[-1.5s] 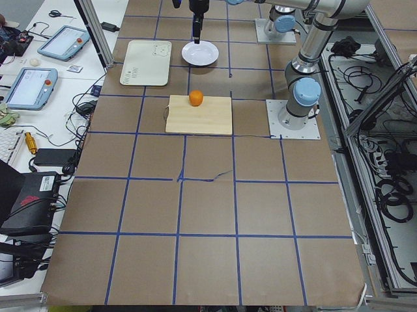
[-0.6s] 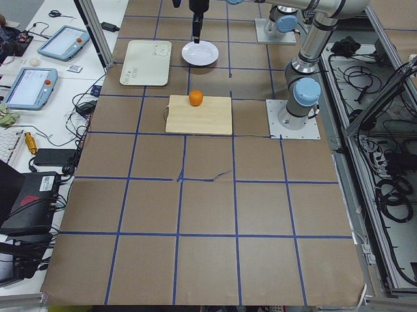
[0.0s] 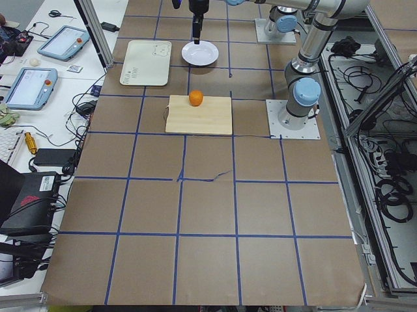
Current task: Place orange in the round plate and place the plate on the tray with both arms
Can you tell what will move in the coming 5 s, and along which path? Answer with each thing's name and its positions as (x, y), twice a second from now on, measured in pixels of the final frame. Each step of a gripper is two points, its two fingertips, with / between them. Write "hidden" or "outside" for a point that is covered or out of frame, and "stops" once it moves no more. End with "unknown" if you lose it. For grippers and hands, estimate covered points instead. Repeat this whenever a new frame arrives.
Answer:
orange: (196, 98) (196, 98) (196, 98) (196, 98) (196, 98) (195, 88) (194, 76) (194, 66) (196, 61) (198, 55) (199, 53)
robot's left gripper: (197, 45)/(199, 32) (200, 61)/(202, 48) (196, 86)/(199, 73) (196, 99)/(200, 87) (196, 104)/(200, 92) (195, 104)/(198, 94) (192, 88)/(191, 78) (198, 64)/(194, 55) (204, 57)/(198, 48) (199, 56)/(193, 44) (192, 45)/(187, 32)

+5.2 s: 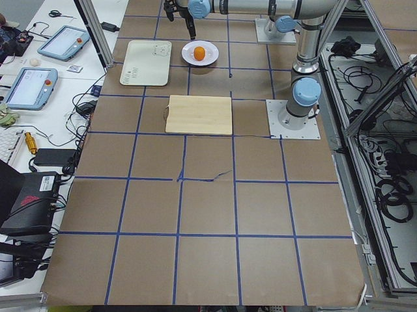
orange: (199, 53) (199, 53) (199, 53) (199, 53) (199, 53) (199, 53) (199, 53) (199, 53) (199, 53) (195, 53) (189, 54)
robot's left gripper: (193, 39)/(189, 26) (196, 36)/(196, 21) (196, 34)/(199, 21) stops
robot's right gripper: outside outside (187, 18)/(190, 11) (192, 35)/(194, 30) (193, 43)/(196, 38) (196, 46)/(198, 41) (199, 49)/(201, 44) (200, 50)/(202, 46) (203, 51)/(204, 49) (202, 49)/(203, 47) (196, 44)/(197, 43)

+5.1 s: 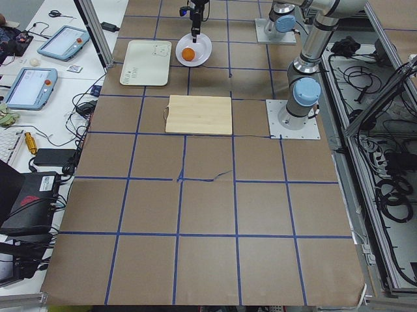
orange: (188, 55) (172, 47) (156, 39) (147, 39) (145, 46) (144, 51) (144, 54) stops
white round plate: (194, 49) (178, 43) (162, 37) (153, 38) (150, 46) (149, 51) (150, 54) (150, 57) stops
robot's right gripper: (195, 43)/(196, 43) (187, 36)/(187, 36) (169, 29)/(169, 29) (155, 35)/(155, 35) (153, 43)/(154, 43) (155, 48)/(155, 48) (150, 43)/(154, 42) (150, 21)/(155, 19) outside outside outside

